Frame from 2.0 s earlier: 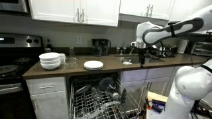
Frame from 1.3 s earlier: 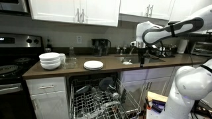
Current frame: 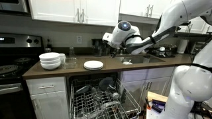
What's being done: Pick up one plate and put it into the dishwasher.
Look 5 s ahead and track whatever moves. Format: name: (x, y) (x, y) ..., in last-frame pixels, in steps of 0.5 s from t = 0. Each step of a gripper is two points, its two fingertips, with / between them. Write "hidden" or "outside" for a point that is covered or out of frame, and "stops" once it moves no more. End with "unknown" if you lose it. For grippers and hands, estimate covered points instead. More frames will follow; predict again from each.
gripper: (106, 48)/(110, 57) (99, 54)/(102, 62) (96, 56)/(98, 64) (97, 55)/(98, 64) (98, 54)/(99, 63) (93, 56)/(94, 65) (91, 59)/(92, 67) stops

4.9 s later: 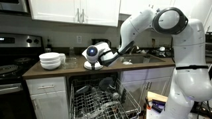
gripper: (93, 59)/(93, 67) (93, 60)/(93, 67) (93, 60)/(93, 67) (93, 60)/(93, 67) (93, 62)/(93, 67) (93, 63)/(93, 66) (94, 61)/(93, 67) (94, 63)/(93, 67) (94, 62)/(94, 67) (94, 65)/(94, 66) (93, 66)/(93, 66)

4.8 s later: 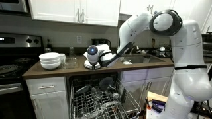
white plate: (93, 63) (92, 63) (91, 64) (91, 64) (91, 63) (90, 62) (90, 60) (90, 58) (90, 56) (91, 55) (94, 60)
gripper: (94, 66)/(94, 66) (92, 65)/(92, 66) (90, 66)/(90, 66) (93, 64)/(93, 68) (94, 66)/(94, 67) (93, 63)/(93, 64) (93, 62)/(93, 62) (94, 58)/(94, 59) (95, 56)/(95, 56) (97, 54)/(97, 54) (99, 59)/(100, 60)

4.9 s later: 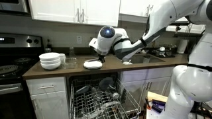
white plate: (93, 60) (94, 64) (95, 69) (96, 74) (95, 80) (96, 83) (100, 87) (100, 93) (101, 99) (101, 106) (101, 107)
gripper: (99, 59)/(99, 59) (100, 65)/(100, 65) (101, 68)/(101, 69) (101, 71)/(101, 71) (100, 76)/(100, 77) (101, 78)/(101, 79) (106, 82)/(106, 82) (107, 86)/(107, 86) (107, 92)/(108, 93) (107, 99)/(107, 99) (106, 99)/(106, 100)

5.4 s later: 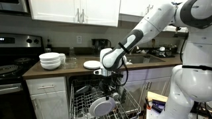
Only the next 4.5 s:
white plate: (102, 107) (103, 107) (105, 108) (107, 110) (106, 110) (106, 110) (113, 111) (116, 111) (116, 112) (115, 113)
gripper: (107, 99)/(107, 99) (107, 100)/(108, 100) (110, 100)/(110, 101) (111, 102)/(111, 102) (110, 102)/(111, 103) (110, 102)/(110, 102) (109, 102)/(111, 103) (108, 99)/(111, 103) (108, 97)/(112, 101) (106, 88)/(110, 94)

